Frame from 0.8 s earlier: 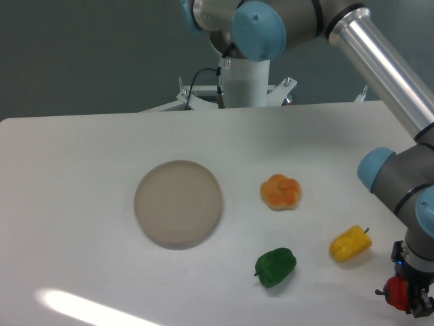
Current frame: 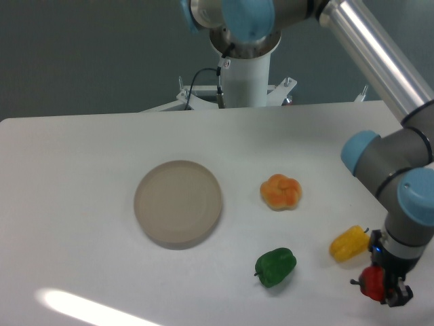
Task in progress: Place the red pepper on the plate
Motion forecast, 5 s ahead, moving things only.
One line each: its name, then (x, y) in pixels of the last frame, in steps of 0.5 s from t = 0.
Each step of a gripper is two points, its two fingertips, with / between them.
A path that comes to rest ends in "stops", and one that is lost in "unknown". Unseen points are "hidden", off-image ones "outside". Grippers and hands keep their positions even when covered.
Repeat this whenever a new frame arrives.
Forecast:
red pepper: (376, 283) (315, 241) (247, 205) (201, 188) (185, 192) (182, 198) (181, 200) (181, 203) stops
gripper: (385, 299)/(378, 279) (328, 257)/(319, 239) (249, 201)/(241, 186) (200, 199)/(192, 185) (188, 204)/(181, 190) (184, 213)/(179, 199) (184, 215)/(180, 200) (184, 214)/(180, 200) (184, 213)/(180, 199) (184, 215)/(180, 199) (186, 220)/(177, 190)

